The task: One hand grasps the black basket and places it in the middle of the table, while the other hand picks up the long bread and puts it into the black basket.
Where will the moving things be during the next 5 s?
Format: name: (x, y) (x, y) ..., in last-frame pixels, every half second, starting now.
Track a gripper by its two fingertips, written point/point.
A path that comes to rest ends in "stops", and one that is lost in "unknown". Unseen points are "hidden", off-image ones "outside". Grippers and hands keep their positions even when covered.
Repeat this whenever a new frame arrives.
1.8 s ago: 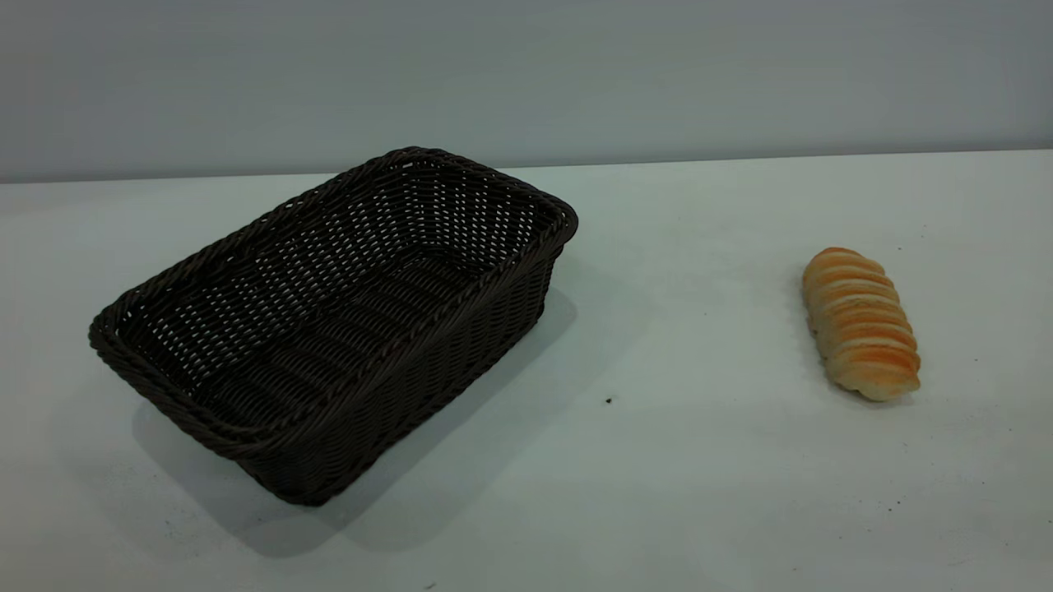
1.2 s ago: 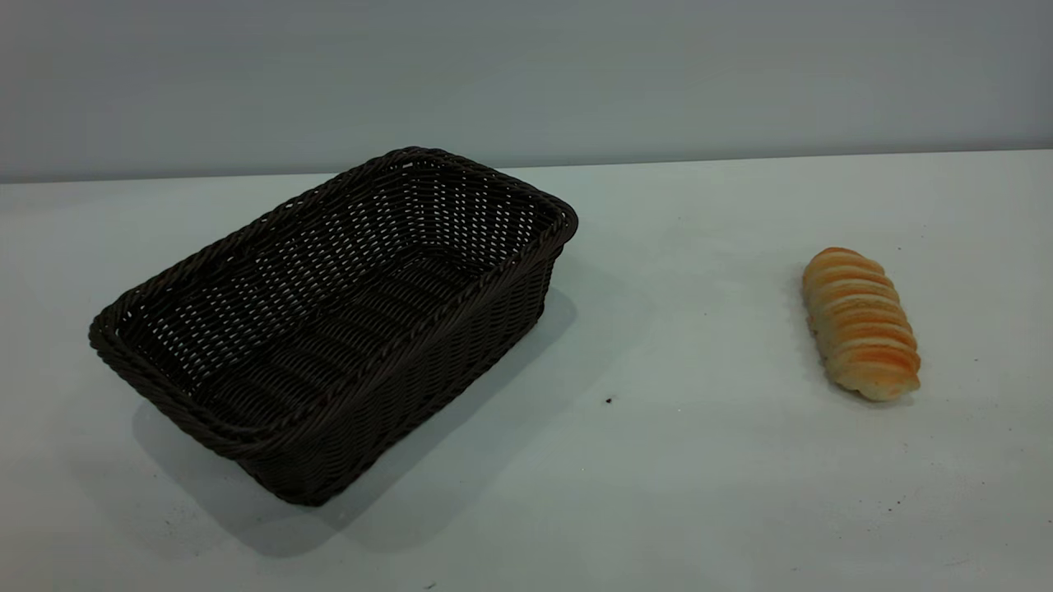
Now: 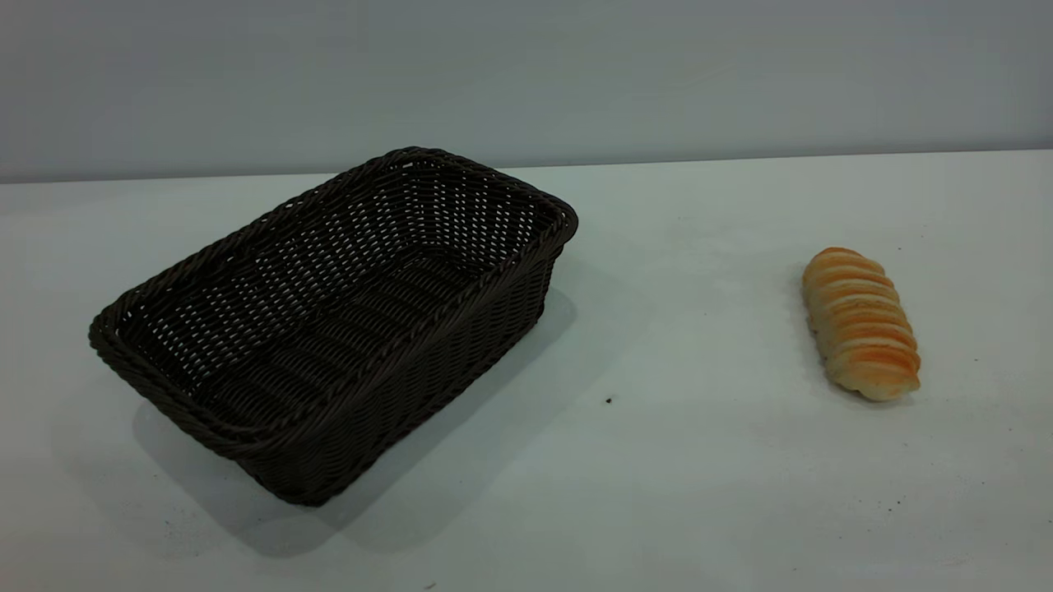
black wicker basket: (336, 321) (336, 321) (336, 321) (336, 321) (336, 321) (372, 314) (436, 308) (444, 321) (453, 333) stops
robot's left gripper: outside outside outside (4, 381)/(99, 317) (130, 418)/(203, 355) (230, 455)/(255, 434) (282, 294)/(299, 285) (277, 348)/(294, 344) (260, 352)/(309, 345) (127, 211)/(209, 211) outside
robot's right gripper: outside outside outside outside outside outside outside outside outside outside (1008, 160)/outside

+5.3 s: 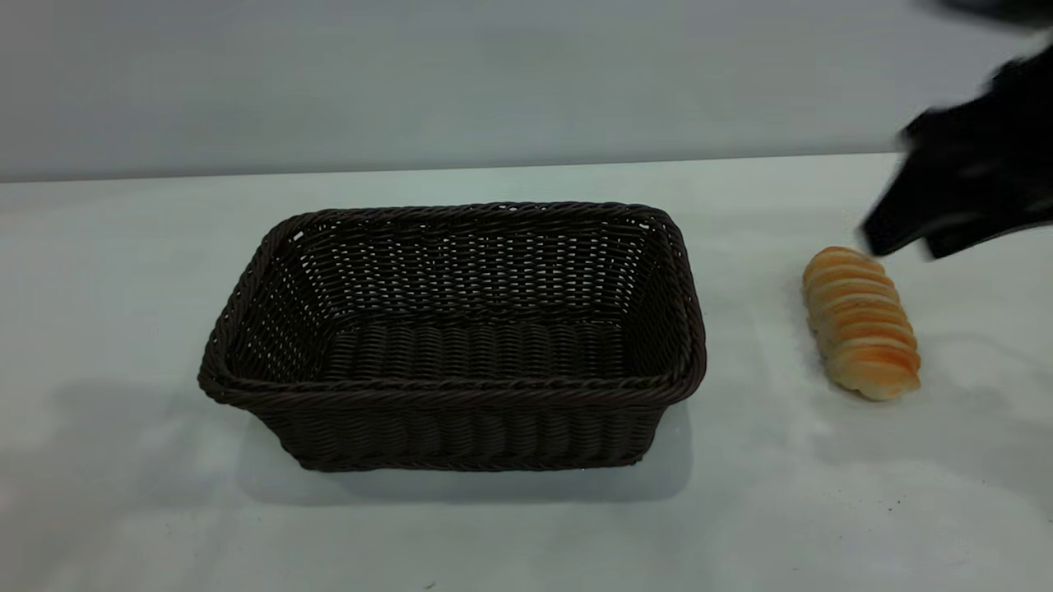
long ridged bread: (861, 324) (851, 272) (841, 220) (693, 262) (502, 334) stops
robot's right gripper: (884, 233)/(934, 235) (828, 304)/(882, 295) (840, 283)/(846, 282) (589, 98)/(599, 97) (583, 156)/(629, 153) (1046, 138)/outside outside outside outside outside outside

